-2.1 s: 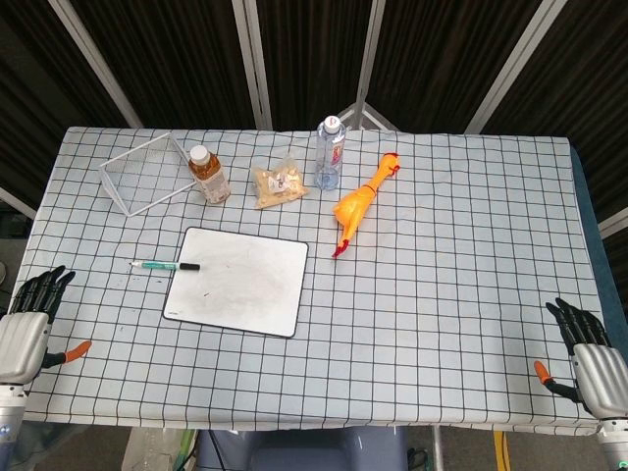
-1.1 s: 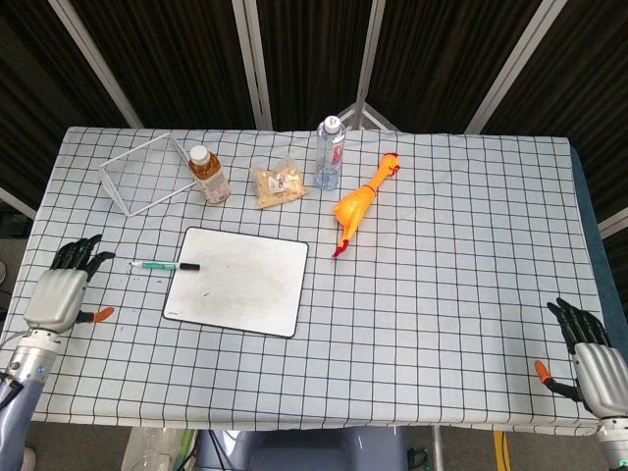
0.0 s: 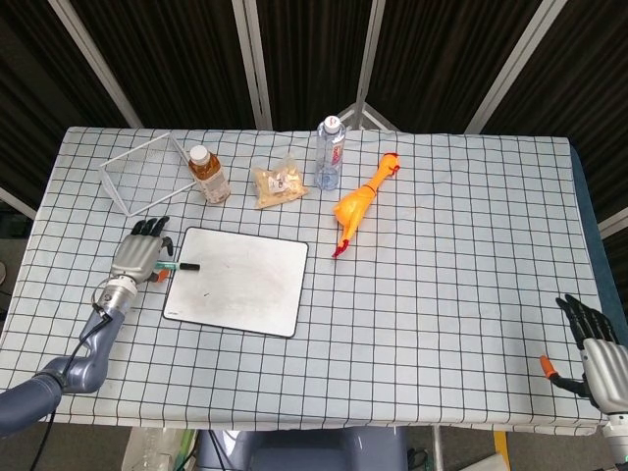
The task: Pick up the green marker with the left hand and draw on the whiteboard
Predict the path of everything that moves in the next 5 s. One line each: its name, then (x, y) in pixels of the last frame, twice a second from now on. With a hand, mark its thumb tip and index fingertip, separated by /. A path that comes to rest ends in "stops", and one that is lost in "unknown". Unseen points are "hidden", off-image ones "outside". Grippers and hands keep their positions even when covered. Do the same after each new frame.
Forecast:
green marker with black cap: (165, 265) (165, 265) (193, 250) (235, 256) (257, 267) (255, 264) (253, 260) (252, 259) (257, 263) stops
left robot hand: (167, 271)/(171, 255) (172, 272)/(173, 261) (203, 253)/(202, 245) (242, 257)/(239, 247) (263, 269)/(261, 259) (261, 266)/(259, 257) (259, 263)/(256, 253) (258, 262)/(255, 252) (263, 266)/(260, 257) stops

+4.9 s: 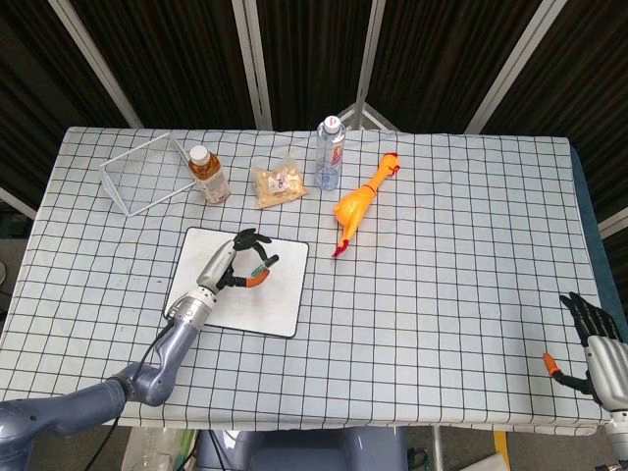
green marker with black cap: (262, 268) (249, 262) (234, 239) (256, 248) (266, 255) (269, 255) (272, 256) (269, 257) (258, 263) (225, 275) (218, 277)
left robot hand: (268, 271)/(266, 261) (256, 263)/(253, 255) (240, 240)/(237, 232) (261, 250)/(258, 242) (271, 257)/(268, 247) (274, 257)/(271, 248) (277, 258)/(275, 249) (275, 260)/(272, 251) (264, 265)/(260, 256) (231, 278)/(227, 269) (224, 280)/(220, 271)

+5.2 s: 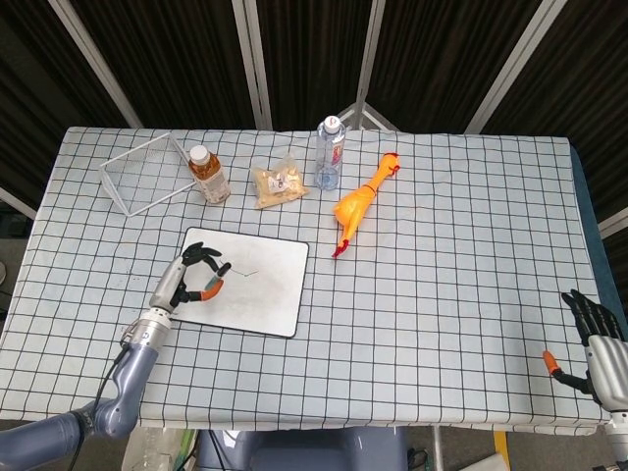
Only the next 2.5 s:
green marker with black cap: (216, 278) (226, 276) (245, 268) (279, 249) (283, 230) (210, 253)
left robot hand: (222, 281)/(218, 272) (233, 277)/(229, 269) (252, 269)/(249, 262) (286, 250)/(283, 241) (290, 232)/(286, 222) (222, 256)/(221, 247)

